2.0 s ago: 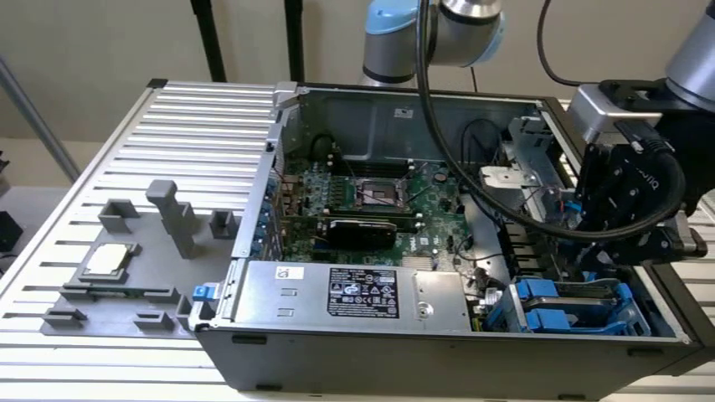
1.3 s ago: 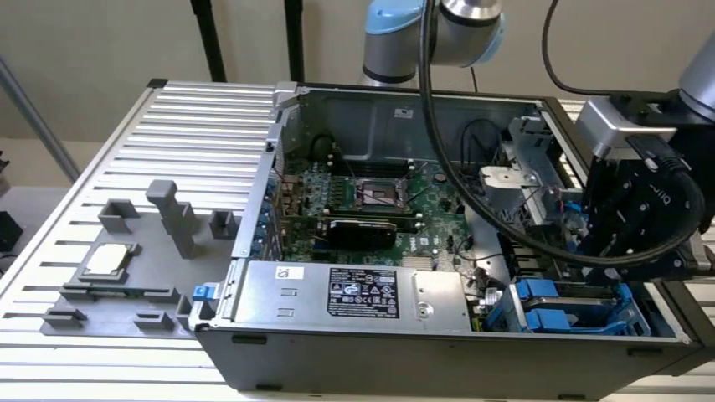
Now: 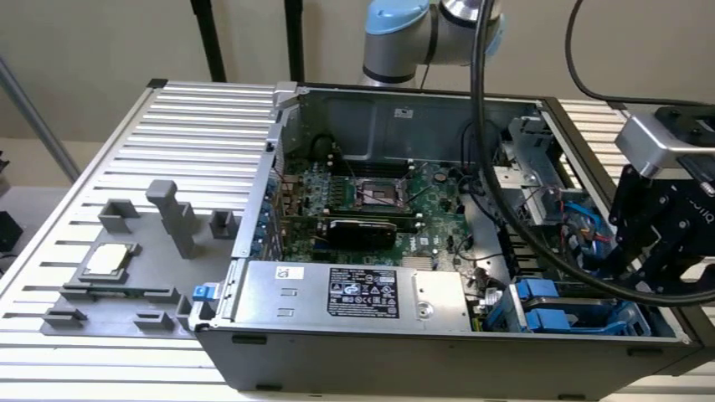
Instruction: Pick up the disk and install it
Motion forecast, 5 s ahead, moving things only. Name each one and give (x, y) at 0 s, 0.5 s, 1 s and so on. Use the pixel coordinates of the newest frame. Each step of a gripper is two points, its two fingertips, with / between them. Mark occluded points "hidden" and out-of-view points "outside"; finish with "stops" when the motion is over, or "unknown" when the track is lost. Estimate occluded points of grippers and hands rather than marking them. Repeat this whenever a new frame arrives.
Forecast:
gripper: (603, 238)/(651, 316) (604, 237)/(655, 315) (602, 235)/(657, 313) (619, 277)/(619, 277) (619, 276)/(619, 276) (619, 276)/(619, 276) (612, 260)/(635, 289) (598, 234)/(662, 310) (597, 235)/(662, 311) (618, 277)/(618, 277) (616, 276)/(616, 276)

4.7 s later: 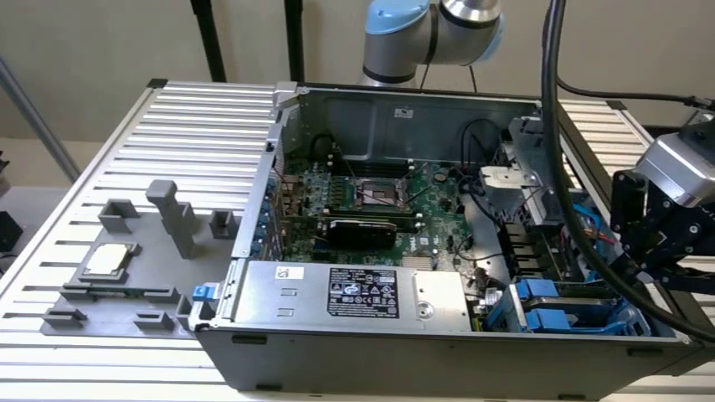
dark disk drive: (580, 285) (572, 282) (564, 280) (559, 275) stops
gripper: (618, 277)/(618, 277) (613, 275)/(613, 275) (600, 273)/(600, 273) (593, 273)/(593, 273) (592, 274)/(592, 274) (591, 274)/(591, 274) stops

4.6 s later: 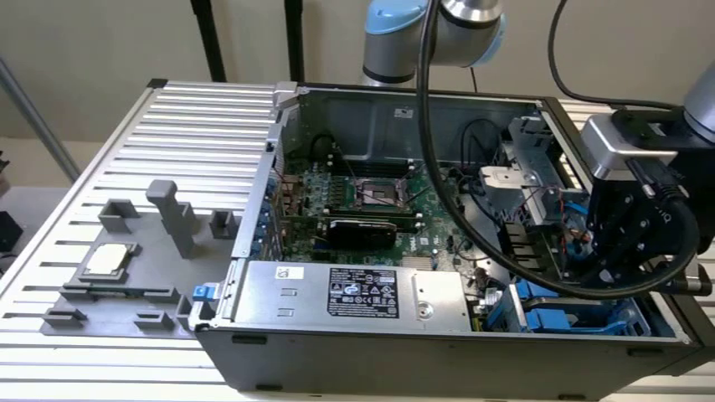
gripper: (588, 278)/(588, 278) (589, 280)/(589, 280) (589, 279)/(589, 279) (587, 279)/(587, 279) (585, 280)/(585, 280) (585, 281)/(585, 281) (584, 282)/(584, 282) (586, 282)/(586, 282) (585, 283)/(585, 283) (575, 240)/(613, 315) (586, 227)/(627, 304)

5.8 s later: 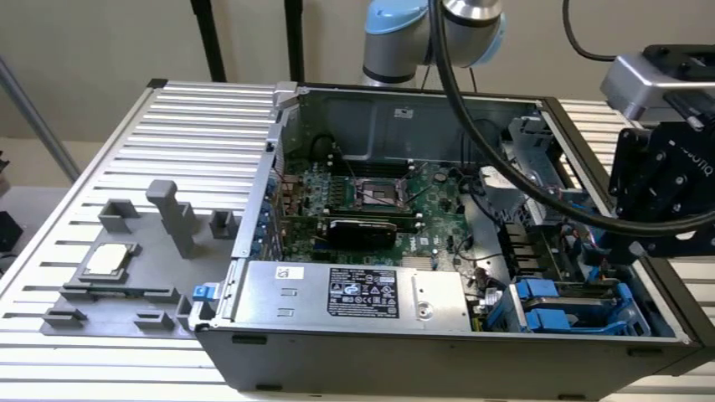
dark disk drive: (581, 248) (576, 246) (573, 247) (572, 248) (573, 250) (573, 252) (572, 252) (569, 252) (566, 254) (566, 257) (566, 260)
gripper: (600, 208)/(648, 286) (593, 207)/(639, 284) (586, 204)/(631, 280) (583, 207)/(626, 282) (580, 211)/(622, 286) (578, 214)/(619, 288) (587, 257)/(587, 257) (580, 257)/(580, 257) (569, 258)/(569, 258) (569, 263)/(569, 263) (569, 267)/(569, 267)

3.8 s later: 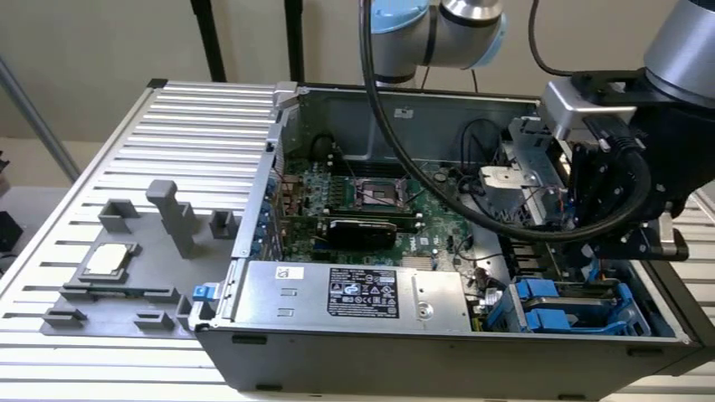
dark disk drive: (566, 252) (566, 255) (566, 259) (566, 262) (566, 265) (567, 267) (567, 270) stops
gripper: (571, 257)/(571, 257) (569, 261)/(569, 261) (569, 266)/(569, 266) (569, 268)/(569, 268) (572, 270)/(572, 270) (574, 272)/(574, 272) (574, 274)/(574, 274) stops

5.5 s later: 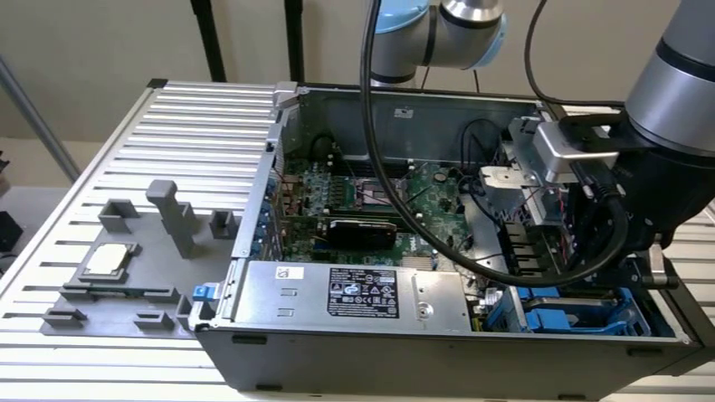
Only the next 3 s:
gripper: (575, 279)/(575, 279) (574, 281)/(574, 281) (569, 267)/(582, 294) (563, 239)/(599, 313) (564, 232)/(602, 306) (557, 226)/(595, 301) (555, 226)/(591, 301)

